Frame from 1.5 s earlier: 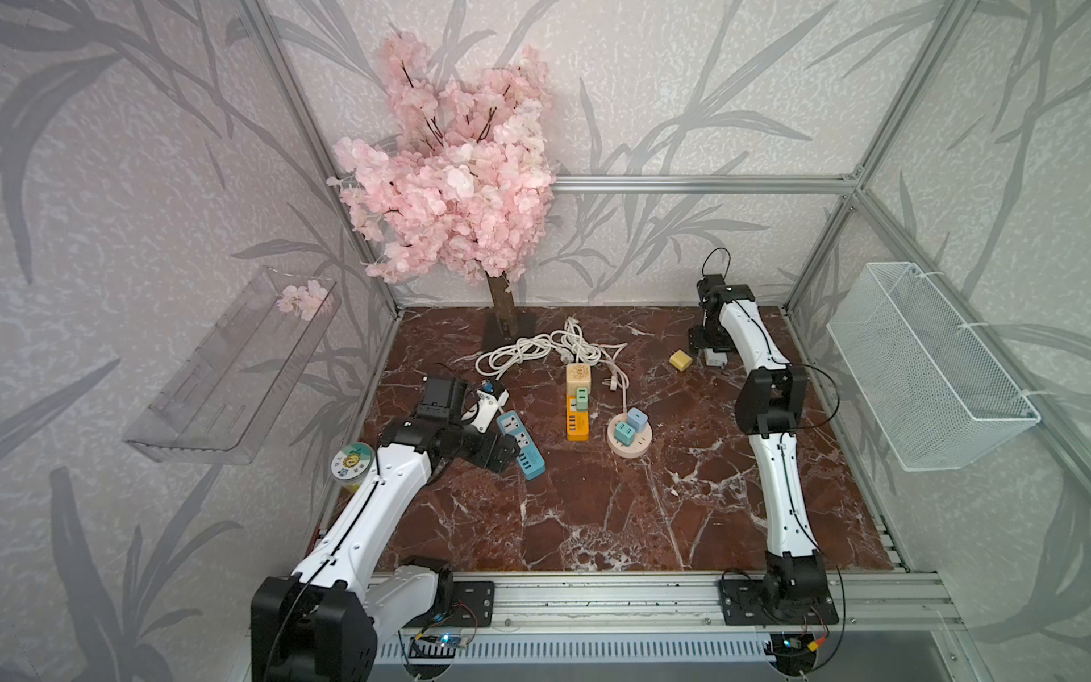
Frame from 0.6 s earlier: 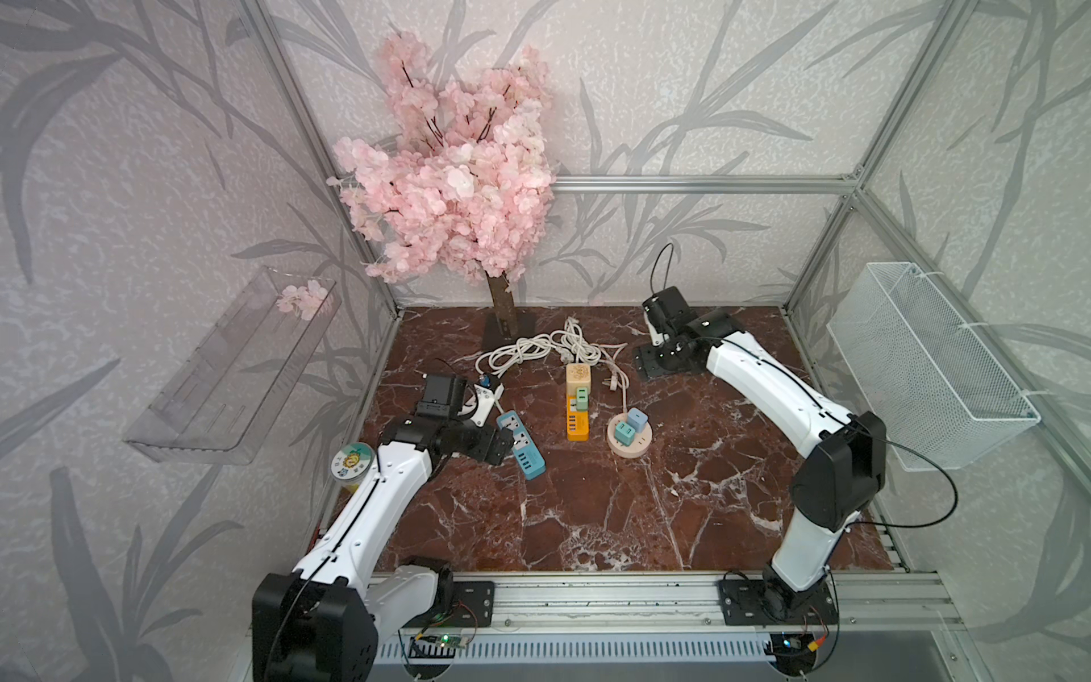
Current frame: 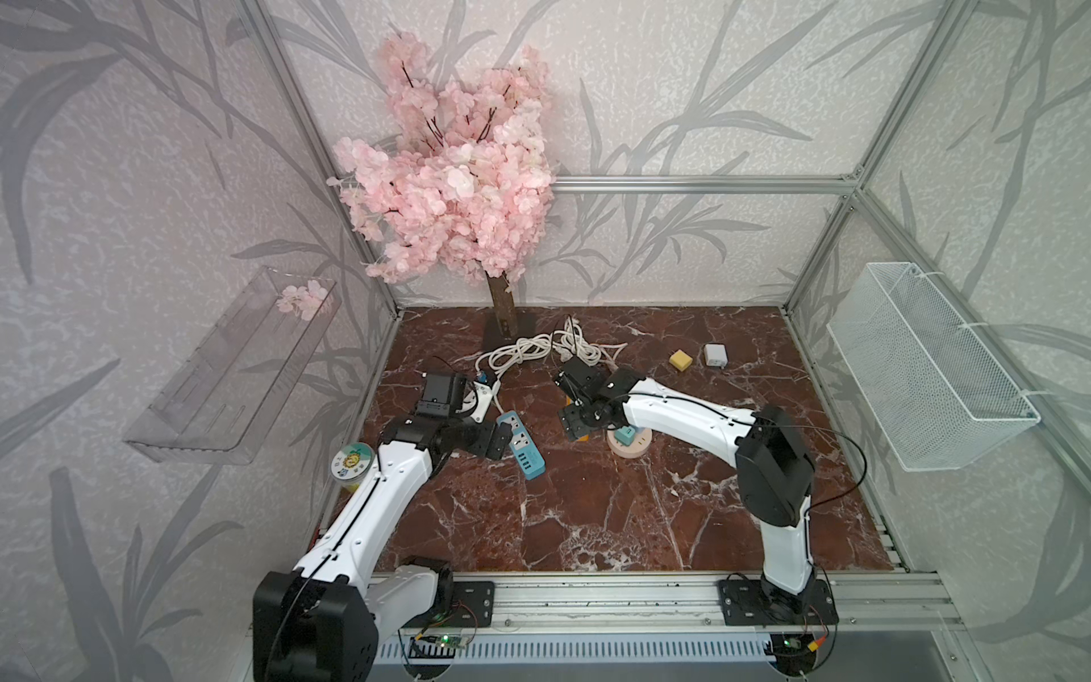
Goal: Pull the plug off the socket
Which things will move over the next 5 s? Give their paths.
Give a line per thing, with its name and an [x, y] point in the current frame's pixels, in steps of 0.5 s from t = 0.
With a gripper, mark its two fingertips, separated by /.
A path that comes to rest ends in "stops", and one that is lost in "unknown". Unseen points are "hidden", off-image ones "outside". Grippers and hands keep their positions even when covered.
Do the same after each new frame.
orange power strip: [578, 406] [577, 405] [577, 404] [575, 409] [571, 420] [566, 433] [563, 444] stops
beige cube plug: hidden hidden hidden [572, 378] [566, 391] [559, 404] [555, 415] stops
white bundled power cords: [540, 350] [540, 350] [540, 350] [537, 352] [530, 357] [522, 363] stops
left gripper: [511, 433]/[503, 457] [512, 432]/[503, 456] [513, 432]/[503, 456] [514, 432]/[504, 456] [516, 434]/[506, 456] [520, 436]/[509, 458] [522, 428]/[510, 448] [525, 403]/[515, 424] [554, 401]/[542, 420] stops
right gripper: [564, 414]/[573, 436] [562, 420]/[573, 439] [560, 425]/[573, 442] [559, 434]/[573, 450] [560, 450]/[573, 466] [560, 466]/[571, 484] [560, 472]/[572, 492] [571, 456]/[584, 479] [584, 446]/[595, 471] [570, 443]/[583, 469] [557, 436]/[569, 460]

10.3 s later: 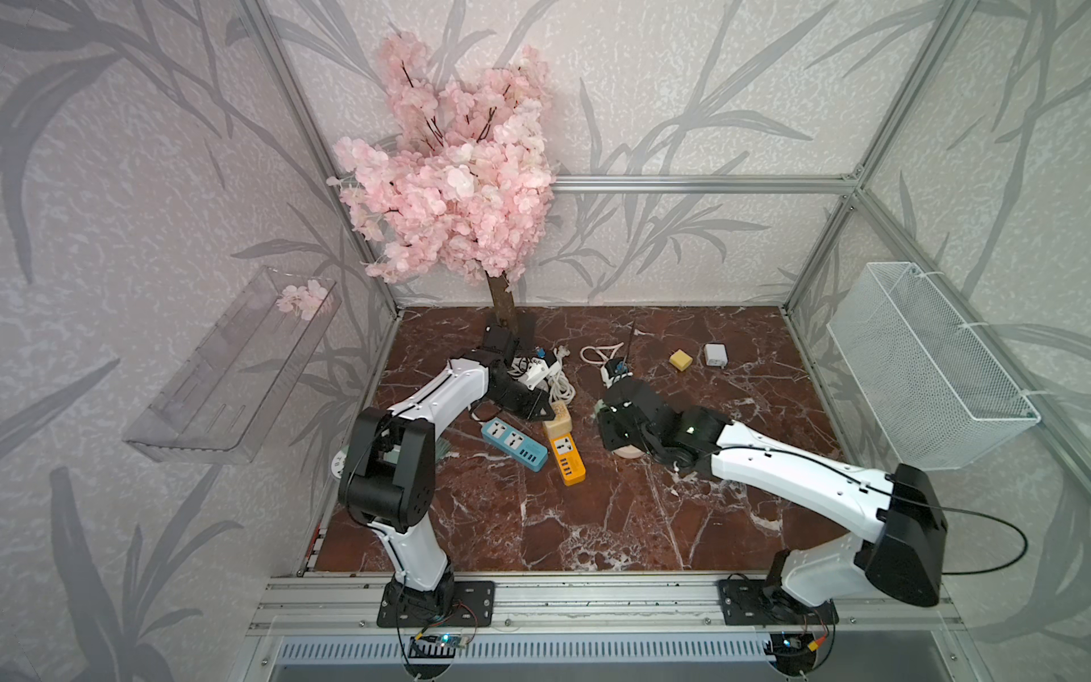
green plug adapter: [602, 411] [653, 414] [663, 395] [656, 382] hidden hidden [658, 361] hidden hidden [658, 361] [658, 361]
left gripper: [556, 406]/[544, 421] [564, 384]/[551, 401] [545, 414]/[531, 433] [532, 449]/[518, 466] [528, 446]/[515, 463] [528, 445]/[515, 462] [528, 445]/[515, 462] [527, 450]/[512, 467] [522, 467]/[503, 484] [525, 480]/[500, 497] [529, 476]/[505, 493]
right gripper: [595, 416]/[609, 416] [646, 419]/[661, 416] [656, 398]/[670, 397] [648, 377]/[662, 378] [646, 361]/[661, 368] [646, 361]/[661, 370] [645, 364]/[660, 377] [628, 364]/[640, 380] [573, 398]/[593, 405] [543, 416]/[568, 418] [542, 417]/[568, 418]

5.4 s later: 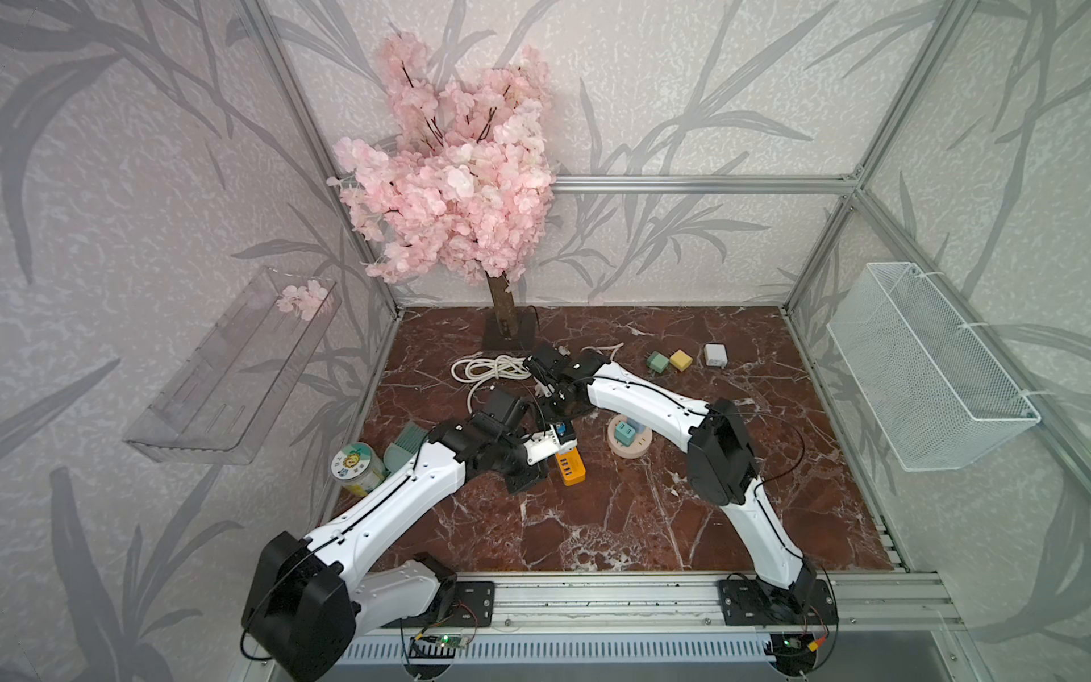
left gripper: [544, 476]/[518, 493] [560, 479]/[537, 494] [576, 482]/[555, 494] [581, 482]/[561, 494] [583, 480]/[562, 493] [585, 479]/[564, 493] stops

